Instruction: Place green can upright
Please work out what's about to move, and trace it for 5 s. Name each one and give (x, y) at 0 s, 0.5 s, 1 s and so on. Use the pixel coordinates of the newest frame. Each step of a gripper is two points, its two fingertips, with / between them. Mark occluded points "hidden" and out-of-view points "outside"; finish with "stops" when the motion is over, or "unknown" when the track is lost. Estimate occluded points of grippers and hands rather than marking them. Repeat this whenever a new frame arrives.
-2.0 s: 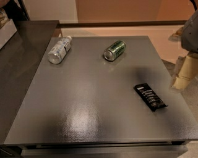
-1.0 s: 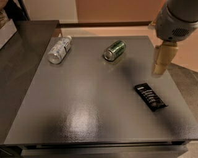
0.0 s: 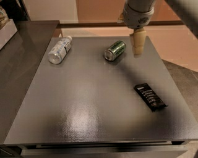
green can: (115, 51) (115, 51) (115, 51) (115, 51) (115, 51) (115, 51) (115, 51) (113, 48) (112, 41) (111, 37) (110, 37)
robot gripper: (137, 56)/(118, 21) (134, 52)/(111, 22) (132, 51)/(106, 26) (132, 52)/(105, 32) (132, 54)/(104, 36) (127, 54)/(107, 40) (123, 54)/(110, 44) (121, 51)/(111, 42) (120, 45)/(109, 35) (119, 41)/(108, 30) (118, 41)/(107, 30)

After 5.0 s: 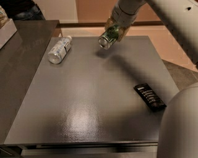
green can: (110, 37) (113, 33) (116, 31) (117, 30) (117, 30) (115, 32) (113, 35) (112, 35) (112, 36) (111, 38) (111, 39)
robot gripper: (118, 41)/(107, 30) (121, 36)/(108, 27) (124, 32)/(110, 25) (125, 28)/(110, 24) (123, 27)/(109, 24) (117, 25)/(106, 27) (111, 26)/(104, 30) (111, 26)/(104, 30) (110, 28)/(103, 32) (110, 29)/(103, 34) (109, 31)/(103, 35)

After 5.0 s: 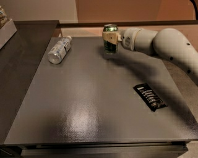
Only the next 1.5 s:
green can: (111, 39) (109, 42) (107, 44) (106, 46)
robot gripper: (109, 31)/(103, 35) (108, 33)/(101, 38) (108, 35)/(100, 41) (109, 36)/(99, 43)

